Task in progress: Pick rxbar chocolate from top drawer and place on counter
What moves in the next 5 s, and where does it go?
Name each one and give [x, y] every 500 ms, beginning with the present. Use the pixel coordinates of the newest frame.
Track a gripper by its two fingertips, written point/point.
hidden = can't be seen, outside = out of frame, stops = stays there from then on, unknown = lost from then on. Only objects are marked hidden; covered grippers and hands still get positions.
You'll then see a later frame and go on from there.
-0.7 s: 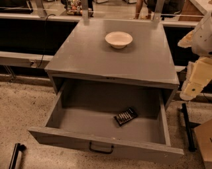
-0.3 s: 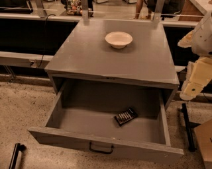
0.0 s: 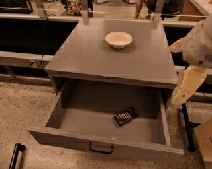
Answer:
robot gripper with yellow fingers: [169, 50]/[174, 103] [155, 54]/[161, 108] [145, 61]/[155, 113] [138, 69]/[153, 118] [131, 78]/[150, 123] [123, 88]/[145, 128] [114, 99]/[141, 133] [114, 103]/[141, 134] [113, 107]/[140, 135] [115, 108]/[139, 135] [118, 109]/[136, 131]

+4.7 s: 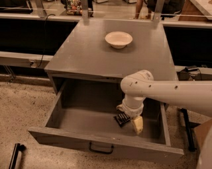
black rxbar chocolate bar: [126, 117] [126, 117] [126, 118] [125, 116] [127, 105] [129, 88] [131, 70] [131, 57] [132, 58] [130, 62] [129, 66]
robot gripper with yellow fingers: [117, 108]/[138, 134] [119, 109]/[135, 130] [121, 111]/[132, 125] [122, 110]/[130, 121] [123, 98]/[131, 112] [126, 80]/[133, 95] [128, 63]/[134, 78] [129, 51]/[133, 64] [131, 54]/[132, 64] [129, 58]/[130, 68] [133, 54]/[136, 71]

